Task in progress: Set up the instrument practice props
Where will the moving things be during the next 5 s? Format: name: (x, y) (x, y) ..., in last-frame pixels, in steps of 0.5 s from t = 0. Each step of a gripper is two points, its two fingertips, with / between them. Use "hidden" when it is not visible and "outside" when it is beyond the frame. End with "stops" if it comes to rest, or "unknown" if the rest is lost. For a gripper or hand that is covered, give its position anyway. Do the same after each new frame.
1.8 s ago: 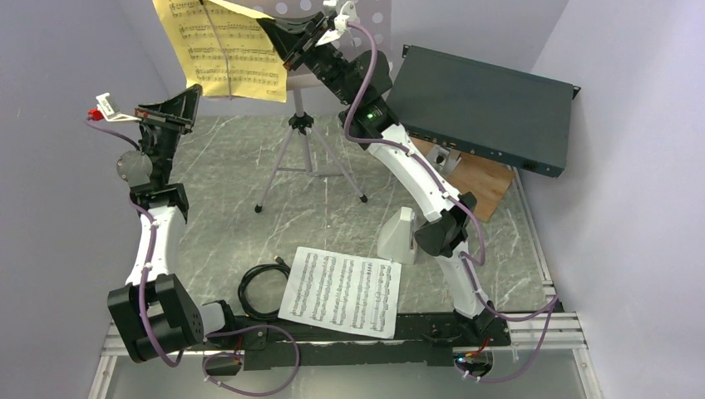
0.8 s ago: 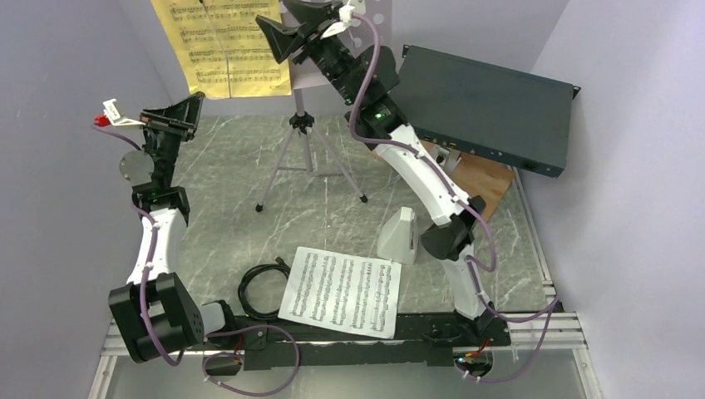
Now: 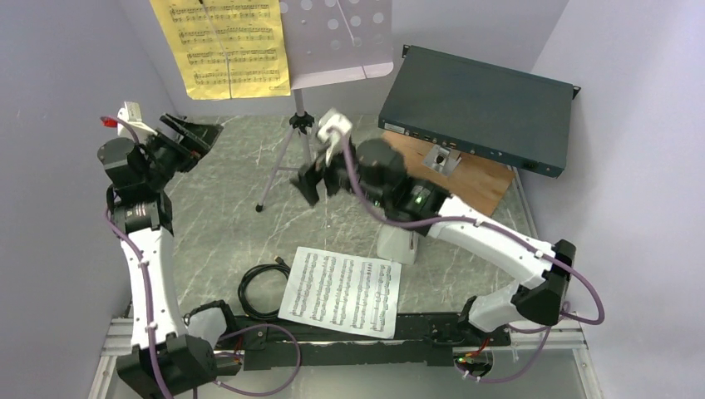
white sheet music: (340, 292) (340, 292) (340, 292) (341, 292) (343, 291) (341, 283) (331, 255) (333, 253) (336, 260) (340, 262) (343, 232)
robot's left gripper: (202, 143)/(219, 127) (258, 242)/(271, 223) (278, 275)/(300, 259) (286, 289)/(311, 280) (297, 279)/(308, 274) (297, 266)/(297, 266) (306, 234)/(306, 234) (318, 242)/(318, 242) (317, 249)/(317, 249) (308, 260)/(308, 260) (271, 191)/(302, 211)
robot's right gripper: (292, 178)/(318, 151) (321, 292)/(336, 262) (334, 288)/(345, 275) (329, 285)/(338, 275) (329, 284)/(338, 275) (327, 275)/(339, 260) (342, 238)/(358, 213) (365, 244)/(381, 209) (363, 264)/(369, 228) (357, 267)/(356, 260) (364, 226)/(364, 225)

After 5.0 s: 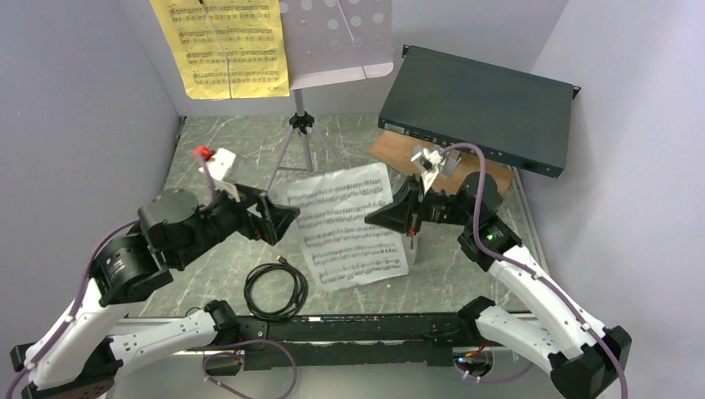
white sheet music: (343, 226) (348, 217) (348, 201) (323, 121) (308, 66) (285, 57) (271, 51) (273, 43) (280, 34) (285, 27) (311, 33)
robot's left gripper: (267, 191)/(299, 207) (293, 196)/(318, 204) (326, 208)/(328, 214) (306, 111)/(306, 111) (289, 63)/(289, 63) (258, 45)/(258, 45) (247, 42)/(247, 42) (241, 26)/(241, 26) (246, 8)/(246, 8) outside outside
robot's right gripper: (365, 218)/(365, 218) (374, 202)/(374, 202) (375, 201)/(375, 200) (375, 109)/(381, 98) (359, 40)/(371, 35) (351, 27)/(363, 21) (346, 31)/(354, 28) (342, 28)/(343, 27) stops

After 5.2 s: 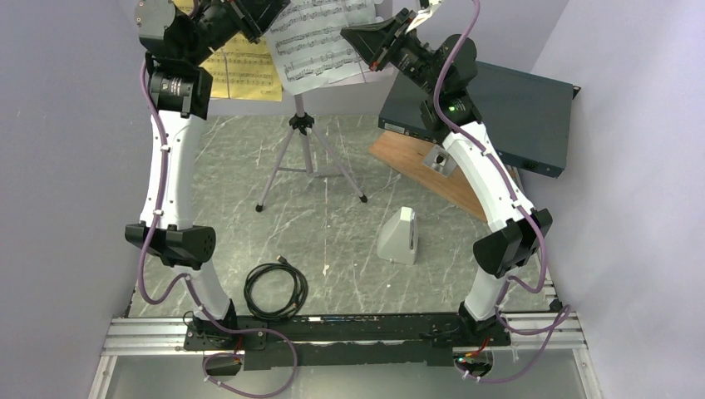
white pyramid metronome: (399, 237) (399, 237) (399, 237) (399, 237) (399, 237) (399, 237) (397, 242) (384, 240) (370, 237) stops
robot's left gripper: outside outside outside (246, 7)/(274, 18) (250, 118)/(271, 127) (291, 210)/(299, 215) (295, 225)/(299, 232) (295, 225)/(303, 225) (318, 264)/(333, 269) (332, 259)/(351, 268) (332, 254)/(354, 260)
robot's right gripper: (343, 29)/(344, 29) (343, 30)/(344, 29) (345, 33)/(350, 30) (373, 73)/(393, 62) (392, 199)/(414, 180) (389, 222)/(412, 205) (387, 225)/(403, 216) (367, 208)/(388, 206) (352, 218)/(381, 211) (355, 229)/(385, 217) (359, 224)/(376, 216)

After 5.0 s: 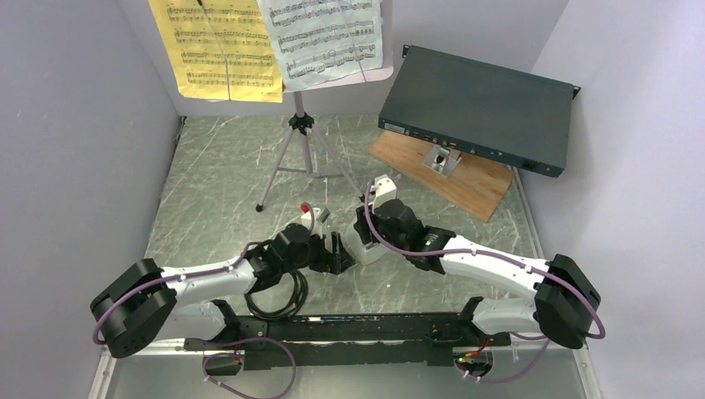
white pyramid metronome: (367, 237) (369, 233) (369, 234) (369, 234) (364, 238) (354, 249) (351, 252) stops
robot's left gripper: (332, 255)/(354, 260) (336, 250)/(357, 260) (346, 246)/(363, 256) (351, 250)/(358, 254) (336, 255)/(357, 269) (309, 248)/(335, 259) (306, 239)/(331, 247) (327, 228)/(346, 247) (329, 228)/(357, 223) (340, 246)/(367, 221) (339, 253)/(357, 234)
robot's right gripper: (358, 224)/(376, 216) (364, 217)/(382, 211) (362, 218)/(379, 212) (363, 217)/(380, 211) (361, 219)/(377, 212) (343, 239)/(362, 226) (347, 251)/(369, 231) (351, 250)/(367, 233) (362, 245)/(383, 227) (377, 244)/(400, 227) (380, 246)/(403, 229)

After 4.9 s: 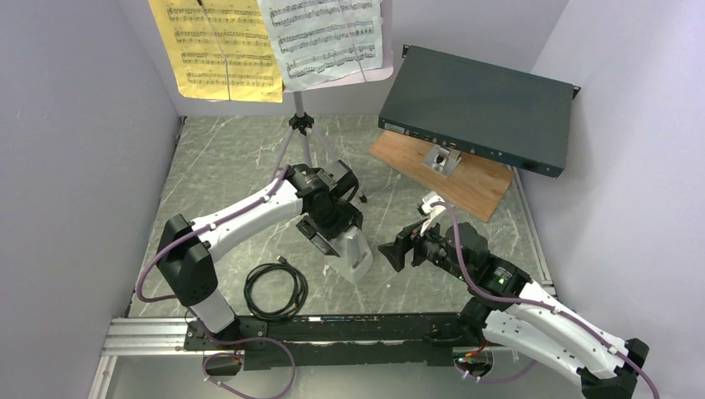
white pyramid metronome: (349, 252) (333, 251) (316, 250) (312, 253) (309, 259) (307, 260) (307, 260) (307, 259) (307, 254) (310, 253) (318, 252)
robot's left gripper: (337, 254)/(358, 233) (323, 244)/(341, 236) (299, 230)/(316, 239) (300, 227)/(318, 236) (301, 236)/(318, 245) (301, 238)/(318, 246) (301, 238)/(318, 247) (298, 239)/(315, 248) (292, 233)/(309, 243) (293, 223)/(310, 233) (300, 227)/(317, 235)
robot's right gripper: (380, 246)/(403, 229) (370, 254)/(391, 236) (348, 262)/(361, 243) (330, 252)/(345, 241) (323, 259)/(336, 249) (325, 262)/(332, 256) (326, 263)/(333, 258) (326, 263)/(327, 262) (327, 254)/(327, 254) (329, 252)/(329, 252) (336, 250)/(339, 251)

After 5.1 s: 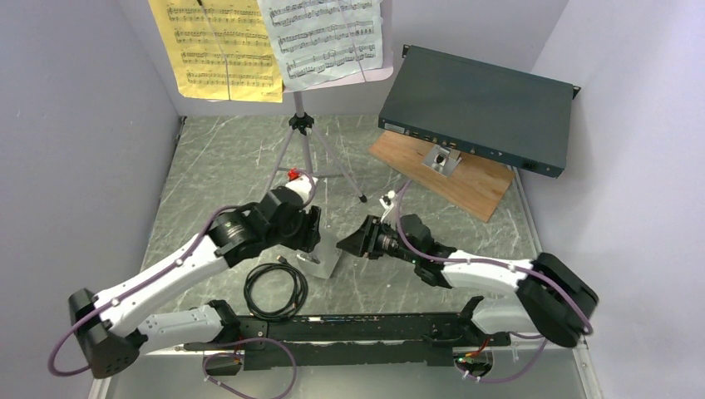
robot's left gripper: (300, 230)/(317, 237) (298, 230)/(328, 226) (251, 216)/(286, 208) (240, 229)/(275, 222) (286, 238)/(315, 250) (304, 245)/(318, 277) (305, 228)/(314, 261) (315, 230)/(322, 262) (318, 232)/(323, 257) stops
robot's right gripper: (337, 244)/(345, 244) (339, 254)/(361, 236) (304, 239)/(337, 226) (313, 231)/(329, 224) (319, 254)/(322, 235) (339, 277)/(343, 243) (328, 271)/(333, 238) (322, 262)/(328, 231) (324, 258)/(328, 227) (323, 258)/(326, 229) (324, 255)/(325, 232)

